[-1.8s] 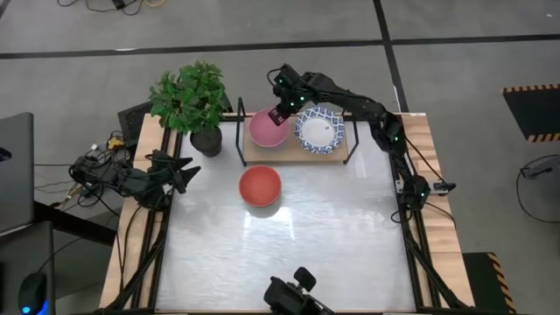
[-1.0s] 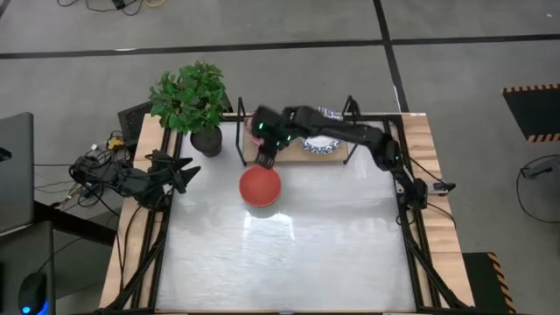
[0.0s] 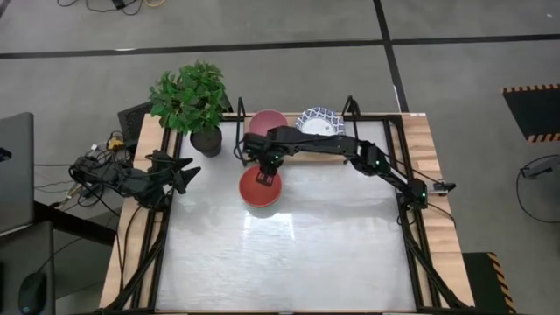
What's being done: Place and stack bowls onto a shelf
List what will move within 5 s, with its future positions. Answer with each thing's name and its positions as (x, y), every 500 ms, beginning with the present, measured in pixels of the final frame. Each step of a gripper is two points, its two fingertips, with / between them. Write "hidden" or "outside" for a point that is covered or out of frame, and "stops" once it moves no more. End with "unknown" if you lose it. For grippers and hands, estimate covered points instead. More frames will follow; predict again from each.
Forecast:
red bowl: (260, 186) (262, 186) (263, 181) (262, 163) (261, 132) (268, 115) (270, 123) stops
robot's right gripper: (267, 170)/(270, 164) (269, 167)/(269, 167) (270, 166)/(270, 165) (270, 152)/(271, 151) (272, 111)/(272, 111) (282, 103)/(282, 103) (283, 110)/(284, 110) (279, 109)/(281, 107) (268, 118)/(273, 113) (266, 174)/(269, 167) (274, 179)/(278, 174)

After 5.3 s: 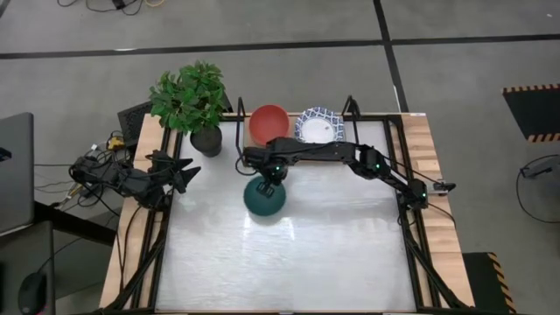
dark green bowl: (264, 196) (270, 157) (270, 114) (271, 116) (271, 119) (269, 124) stops
robot's right gripper: (275, 179)/(276, 179) (282, 145)/(282, 145) (285, 103)/(286, 102) (285, 111)/(286, 111) (285, 110)/(286, 110) (280, 117)/(281, 116) (278, 113)/(284, 109) (285, 101)/(290, 95) (312, 128)/(314, 118) (334, 145)/(337, 136) (347, 154)/(349, 147)

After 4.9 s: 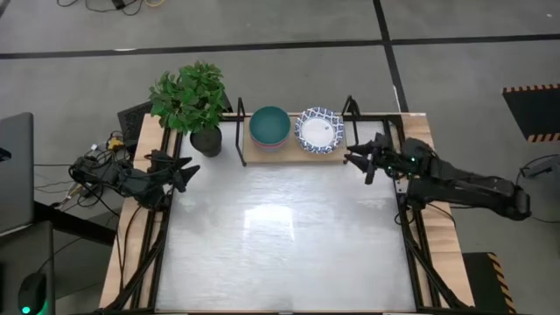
robot's left gripper: (192, 158)/(199, 166) (191, 158)/(199, 165) (191, 158)/(199, 165) (190, 155)/(198, 162) (216, 183)/(216, 197) (217, 202)/(211, 218) stops
robot's right gripper: (344, 154)/(346, 147) (356, 156)/(358, 149) (350, 173)/(351, 165) (349, 170)/(352, 162) (349, 171)/(351, 163) (348, 173)/(351, 165) stops

